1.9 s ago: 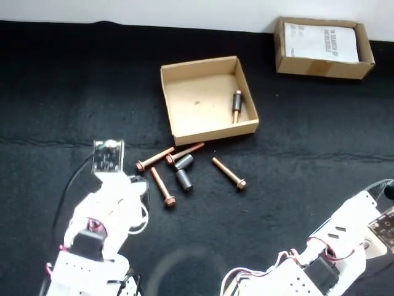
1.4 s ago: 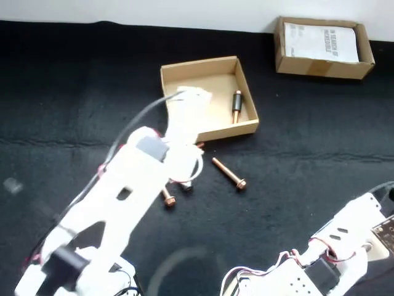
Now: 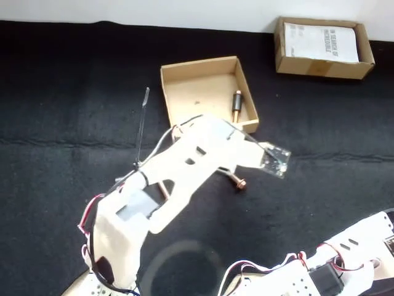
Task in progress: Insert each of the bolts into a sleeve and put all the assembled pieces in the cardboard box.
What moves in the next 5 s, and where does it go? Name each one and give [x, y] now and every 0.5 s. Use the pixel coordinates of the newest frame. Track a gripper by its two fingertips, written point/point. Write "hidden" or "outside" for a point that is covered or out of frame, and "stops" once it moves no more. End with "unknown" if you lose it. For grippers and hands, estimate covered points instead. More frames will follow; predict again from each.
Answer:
copper flange bolt: [230, 174] [230, 174] [230, 174] hidden hidden hidden hidden hidden [240, 116] [245, 126] [243, 134]
black cylindrical sleeve: hidden hidden hidden hidden hidden [331, 158] [286, 155] [241, 152] stops
left gripper: [219, 159]/[215, 166] [230, 164]/[221, 175] [233, 168]/[224, 178] [232, 167]/[229, 172] [229, 139]/[230, 145] [226, 112]/[231, 118] [219, 102]/[227, 107] [222, 101]/[232, 106] [237, 101]/[251, 108] [242, 112]/[256, 119] [239, 121]/[253, 128]
right gripper: [393, 212]/[393, 224] [393, 212]/[393, 224] [393, 213]/[393, 225] [388, 211]/[390, 223] [360, 187]/[368, 197] [331, 162]/[347, 170] [276, 151]/[293, 155] [232, 151]/[249, 151] stops

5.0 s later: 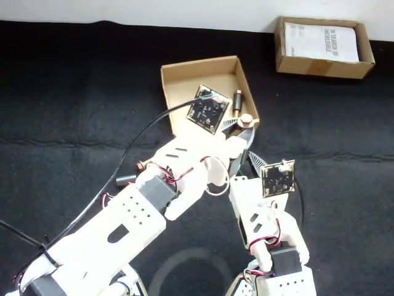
copper flange bolt: [243, 134] [241, 151] [241, 155] [253, 148] [265, 141] [264, 98] [243, 92] [225, 97] [219, 109] [219, 110] hidden
black cylindrical sleeve: [241, 152] [241, 152] [241, 154] [253, 146] [265, 138] [265, 94] hidden hidden hidden [217, 107] hidden
left gripper: [239, 121]/[253, 128] [233, 139]/[270, 168] [201, 129]/[244, 147] [163, 136]/[188, 145] [125, 144]/[132, 144] [107, 140]/[113, 140] [110, 153]/[115, 153] [111, 161]/[117, 161] stops
right gripper: [233, 152]/[249, 152] [232, 152]/[247, 151] [232, 152]/[247, 151] [244, 144]/[260, 144] [256, 136]/[273, 137] [255, 96]/[274, 97] [235, 89]/[250, 89] [219, 94]/[231, 92] [212, 108]/[225, 103] [210, 108]/[228, 103] [198, 128]/[218, 120]

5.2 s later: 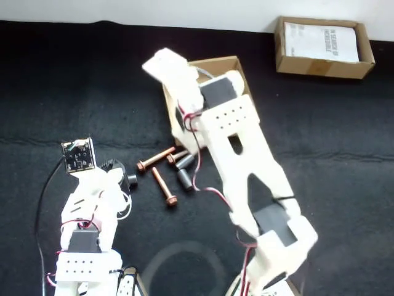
left gripper: [111, 161]/[117, 161] [111, 161]/[117, 161] [111, 161]/[117, 161] [111, 161]/[117, 161] [111, 161]/[117, 161] [111, 161]/[117, 161] [111, 164]/[116, 164] [116, 168]/[121, 169] [129, 167]/[133, 170] [143, 167]/[146, 171] [155, 175]/[156, 182]
right gripper: [188, 146]/[206, 138] [188, 173]/[204, 163] [177, 186]/[193, 174] [177, 185]/[193, 174] [180, 184]/[191, 176] [191, 158]/[201, 152] [227, 135]/[239, 130] [268, 143]/[281, 140] [286, 175]/[300, 174] [304, 208]/[319, 208] [320, 230]/[334, 231]

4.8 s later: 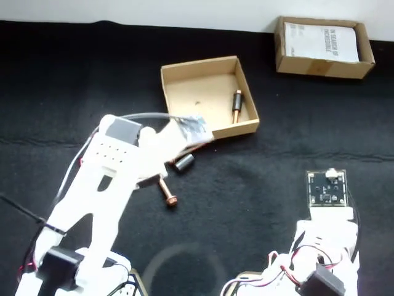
black cylindrical sleeve: hidden hidden hidden hidden hidden hidden hidden hidden hidden [257, 184] [246, 175]
copper flange bolt: [163, 187] [163, 187] [163, 187] [163, 187] [163, 187] [165, 185] [165, 185] [164, 186] [180, 163] hidden [197, 107]
left gripper: [151, 166]/[153, 172] [162, 186]/[159, 195] [169, 180]/[163, 192] [168, 177]/[162, 191] [166, 177]/[160, 194] [167, 180]/[161, 191] [168, 182]/[164, 189] [169, 183]/[166, 190] [186, 154]/[183, 162] [184, 138]/[184, 146] [187, 117]/[193, 124]
right gripper: [315, 227]/[330, 228] [326, 233]/[340, 236] [328, 234]/[342, 236] [328, 234]/[342, 236] [329, 233]/[343, 236] [328, 233]/[342, 235] [325, 232]/[340, 234] [322, 229]/[336, 231] [299, 205]/[314, 207] [262, 187]/[278, 187] [237, 174]/[254, 173]

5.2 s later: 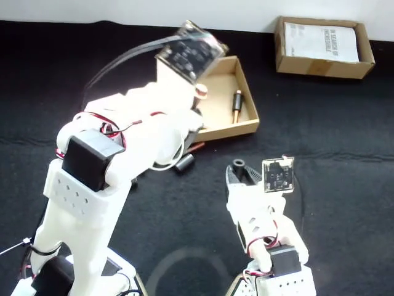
black cylindrical sleeve: [238, 169] [229, 165] [219, 162] [219, 162] [220, 161] [220, 161] [220, 161] [224, 157] [223, 156] [232, 154] [237, 134]
copper flange bolt: [197, 107] [211, 111] [226, 115] [219, 123] [224, 124] [224, 125] [223, 126] [223, 138] [222, 152] [232, 156] [237, 137]
left gripper: [191, 105]/[200, 111] [206, 107]/[216, 114] [220, 109]/[233, 117] [213, 117]/[225, 124] [220, 117]/[232, 124] [220, 118]/[232, 125] [220, 118]/[231, 125] [219, 131]/[231, 137] [211, 142]/[246, 158] [192, 147]/[232, 170] [161, 150]/[191, 169]
right gripper: [230, 166]/[246, 166] [220, 164]/[236, 161] [210, 162]/[225, 156] [210, 162]/[225, 155] [212, 161]/[228, 156] [212, 161]/[228, 156] [212, 161]/[228, 156] [215, 157]/[231, 152] [215, 157]/[232, 152] [224, 151]/[242, 150] [228, 131]/[246, 131]

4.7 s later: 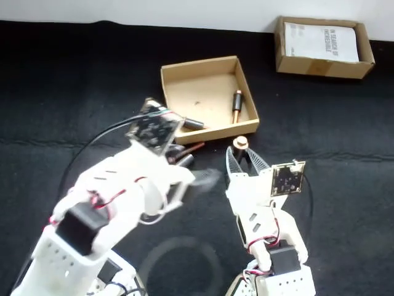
black cylindrical sleeve: [239, 152] [236, 121] [234, 91] hidden hidden [227, 103] hidden hidden hidden [228, 103] [228, 103]
copper flange bolt: [239, 155] [236, 125] [233, 96] [225, 90] [225, 102] [227, 109] hidden hidden hidden [228, 109] [228, 109]
left gripper: [181, 147]/[219, 173] [147, 151]/[173, 167] [113, 155]/[126, 161] [95, 168]/[101, 168] [96, 173]/[102, 174] [96, 173]/[102, 174] [96, 173]/[102, 174] [96, 173]/[101, 174] [94, 174]/[99, 174] stops
right gripper: [230, 148]/[248, 149] [227, 120]/[245, 119] [224, 92]/[242, 90] [219, 85]/[233, 83] [219, 97]/[231, 96] [219, 102]/[233, 101] [202, 104]/[224, 99] [163, 136]/[178, 125] [169, 158]/[175, 144] [176, 179]/[173, 164] [182, 174]/[177, 159]

